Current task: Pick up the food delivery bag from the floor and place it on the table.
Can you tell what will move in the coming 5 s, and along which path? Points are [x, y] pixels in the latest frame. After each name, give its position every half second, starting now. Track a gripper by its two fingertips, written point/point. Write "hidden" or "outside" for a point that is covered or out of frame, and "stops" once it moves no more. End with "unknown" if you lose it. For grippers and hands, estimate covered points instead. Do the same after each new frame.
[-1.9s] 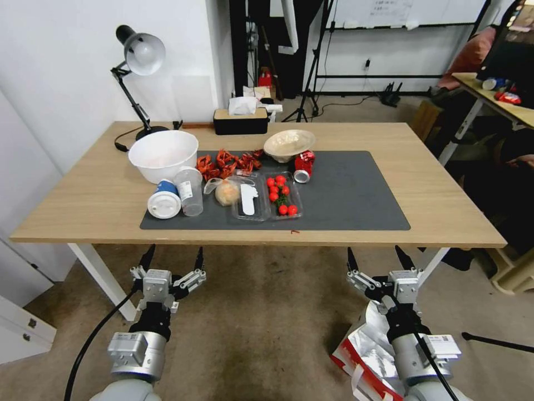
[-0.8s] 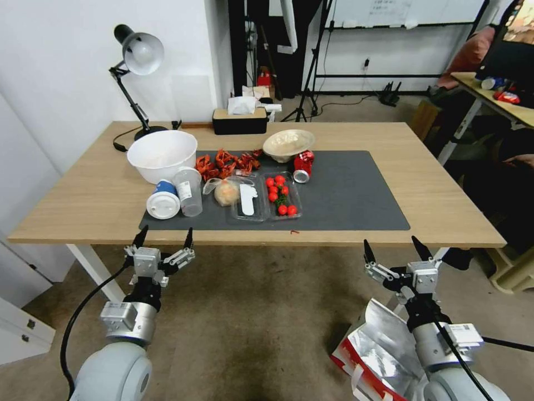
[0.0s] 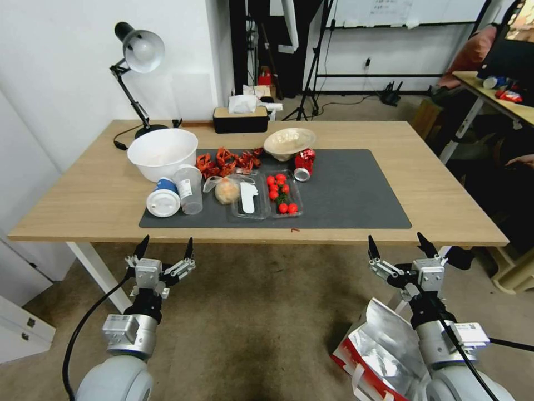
red and white food delivery bag: [389, 360] [391, 359] [393, 358] [395, 356] [397, 354] [399, 352] [402, 350] [404, 349] [407, 346] [410, 344] [413, 342]

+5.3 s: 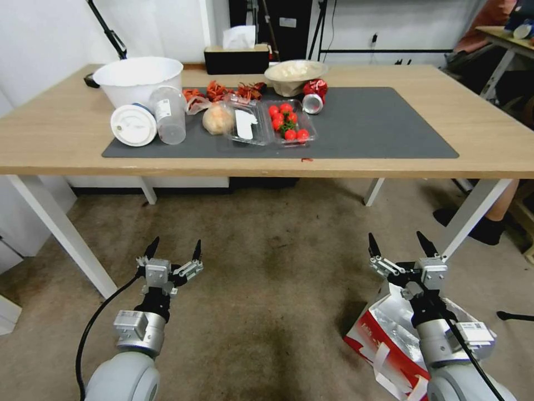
red and white food delivery bag: [416, 340] [420, 338] [424, 335] [428, 333] [432, 330] [437, 329] stops
robot's left gripper: [160, 237]/[201, 240] [160, 238]/[200, 241] [159, 238]/[199, 241] [160, 237]/[200, 240] [160, 238]/[200, 241] [160, 236]/[199, 239] [159, 235]/[199, 238] [150, 228]/[192, 229] [147, 226]/[188, 226] stops
robot's right gripper: [418, 233]/[371, 234] [416, 233]/[370, 235] [416, 234]/[370, 235] [419, 233]/[373, 235] [420, 232]/[373, 234] [419, 232]/[372, 233] [418, 232]/[372, 234] [426, 227]/[379, 234] [450, 229]/[409, 247] [462, 247]/[426, 266] [469, 253]/[437, 274]

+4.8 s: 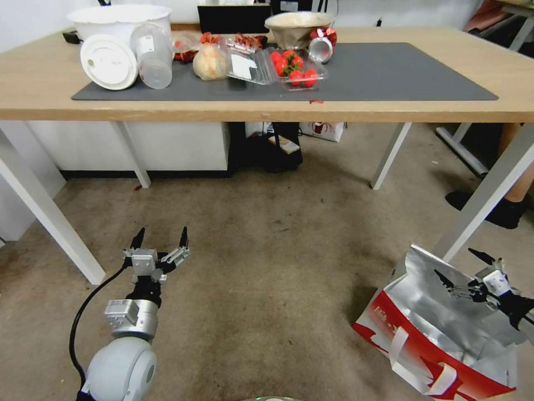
red and white food delivery bag: [441, 327] [441, 327] [441, 327] [441, 328] [441, 327] [409, 321] [351, 294] [320, 302] [320, 307] [320, 312] [322, 315]
robot's left gripper: [145, 228]/[186, 227] [145, 228]/[186, 227] [146, 229]/[187, 227] [146, 228]/[187, 227] [146, 227]/[186, 226] [143, 224]/[185, 224] [138, 217]/[180, 218] [133, 214]/[176, 214] [131, 215]/[174, 215] [132, 218]/[175, 219] [132, 219]/[175, 221]
robot's right gripper: [469, 250]/[436, 271] [474, 259]/[442, 279] [472, 267]/[447, 282] [460, 277]/[454, 281] [455, 282]/[455, 282] [421, 261]/[421, 261] [376, 229]/[375, 229] [345, 217]/[345, 217] [337, 219]/[337, 220] [337, 220]/[337, 220] [333, 222]/[333, 222]

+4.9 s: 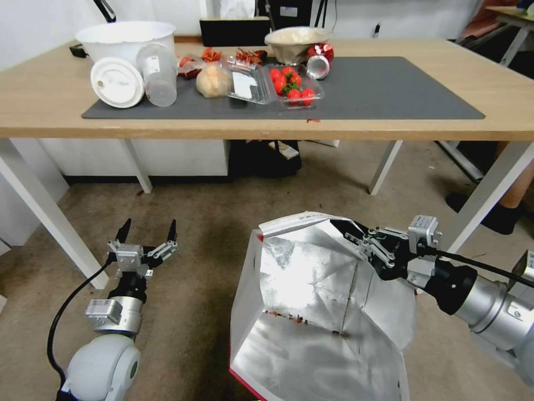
red and white food delivery bag: [323, 314] [318, 317] [317, 321] [315, 322] [316, 322] [315, 322] [314, 322] [313, 323] stops
robot's left gripper: [132, 219]/[175, 220] [131, 222]/[175, 223] [131, 223]/[174, 224] [131, 223]/[174, 224] [128, 223]/[171, 223] [127, 223]/[170, 222] [119, 227]/[164, 226] [102, 232]/[149, 231] [99, 232]/[146, 231] stops
robot's right gripper: [335, 221]/[335, 222] [330, 224]/[330, 224] [329, 224]/[328, 225] [328, 225]/[328, 225] [328, 223]/[328, 224] [328, 223]/[328, 223] [327, 223]/[327, 223] [327, 223]/[327, 223] [325, 226]/[324, 226] stops

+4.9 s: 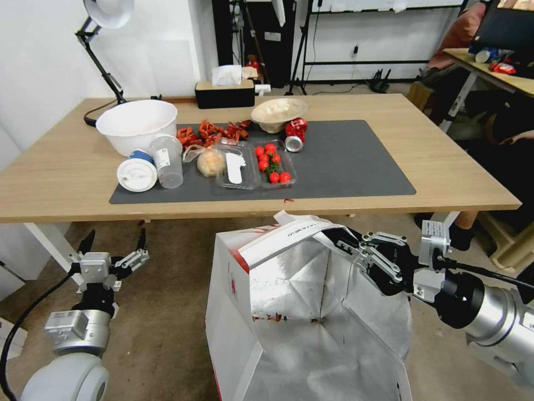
red and white food delivery bag: [310, 322] [308, 322] [308, 322] [307, 322] [307, 322] [306, 322] [310, 301] [319, 266] [353, 201] [384, 162] [403, 145]
robot's left gripper: [95, 230]/[144, 229] [95, 230]/[143, 229] [94, 229]/[143, 227] [95, 228]/[143, 227] [96, 229]/[144, 227] [98, 227]/[146, 225] [98, 226]/[146, 224] [107, 224]/[154, 223] [111, 224]/[158, 223] [116, 224]/[162, 225] [120, 226]/[165, 227]
robot's right gripper: [323, 227]/[323, 227] [324, 228]/[324, 228] [323, 227]/[323, 227] [323, 228]/[323, 228] [322, 229]/[322, 229] [323, 230]/[322, 230] [322, 229]/[322, 229] [369, 163]/[369, 163] [433, 97]/[433, 96] [488, 72]/[488, 71] [491, 102]/[491, 102]

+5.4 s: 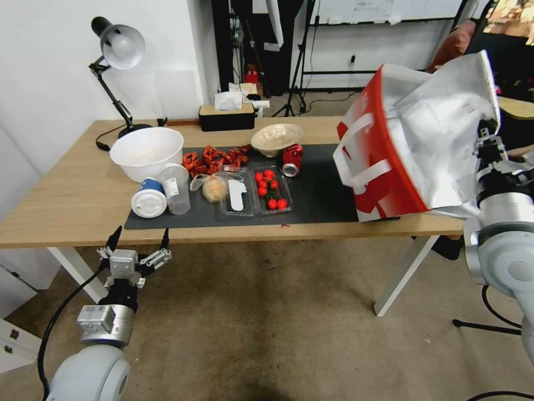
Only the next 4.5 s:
robot's right gripper: [484, 124]/[484, 124] [471, 128]/[470, 128] [481, 127]/[471, 111] [495, 130]/[476, 102] [509, 121]/[488, 93] [511, 107]/[475, 95] [443, 167]/[392, 178] [421, 217]/[379, 221] [421, 215]/[380, 217] [422, 215]/[380, 217]

